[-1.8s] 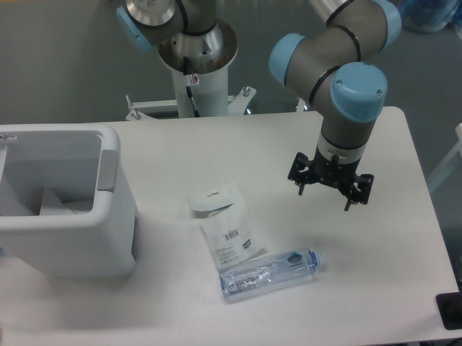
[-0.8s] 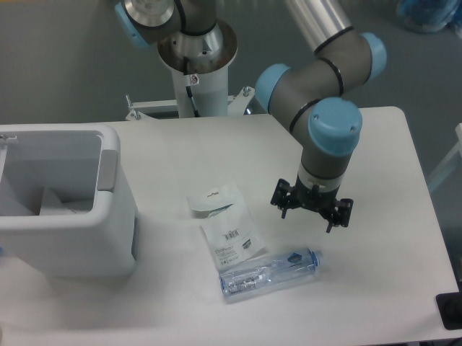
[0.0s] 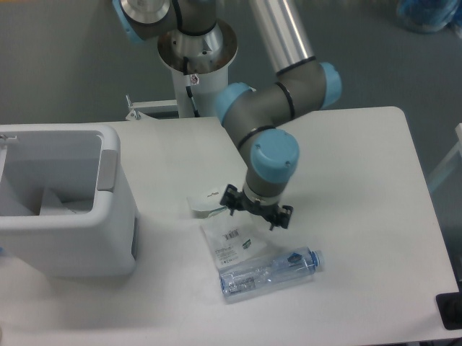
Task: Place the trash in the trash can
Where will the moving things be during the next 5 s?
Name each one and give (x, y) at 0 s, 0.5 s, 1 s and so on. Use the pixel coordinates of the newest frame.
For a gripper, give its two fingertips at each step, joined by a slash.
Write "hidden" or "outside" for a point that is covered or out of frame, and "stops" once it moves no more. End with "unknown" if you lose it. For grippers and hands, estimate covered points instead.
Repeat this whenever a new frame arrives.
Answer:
white plastic wrapper: (226, 225) (226, 225) (224, 227) (222, 230) (215, 229) (199, 219) (159, 188) (101, 163) (53, 175) (53, 200) (69, 207)
gripper: (269, 227)/(233, 213) (261, 221)/(226, 208) (255, 226)/(230, 217) (242, 221)/(242, 221) (243, 210)/(243, 210) (229, 193)/(229, 193) (208, 170)/(208, 170) (132, 130)/(132, 130) (75, 148)/(73, 147) (94, 166)/(40, 136) (147, 171)/(93, 144)

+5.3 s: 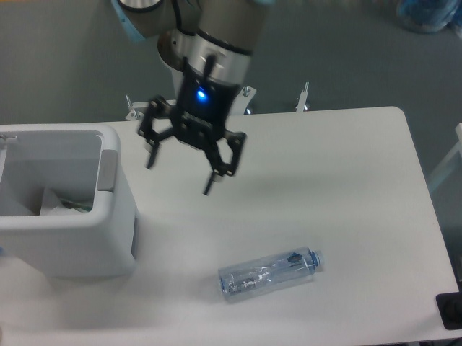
clear plastic bottle: (269, 273) (269, 273) (269, 273) (269, 273) (269, 273) (269, 273) (264, 265) (259, 268) (229, 264) (164, 228) (85, 198)
gripper: (207, 190)/(155, 166) (270, 222)/(227, 204) (265, 261)/(229, 236) (264, 280)/(235, 255) (254, 287)/(228, 260) (251, 295)/(227, 268) (246, 293)/(234, 280) (251, 299)/(237, 287) (236, 290)/(214, 280) (166, 251)/(139, 235) (73, 193)/(45, 172)

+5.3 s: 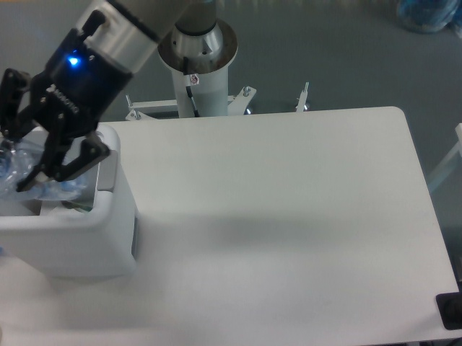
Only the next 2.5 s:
clear plastic bottle: (32, 178) (26, 178) (56, 187) (82, 196) stops
gripper: (17, 188)/outside (0, 192)/outside (22, 192)/outside (122, 206)/(68, 164) (273, 234)/(220, 208) (341, 231)/(292, 219)

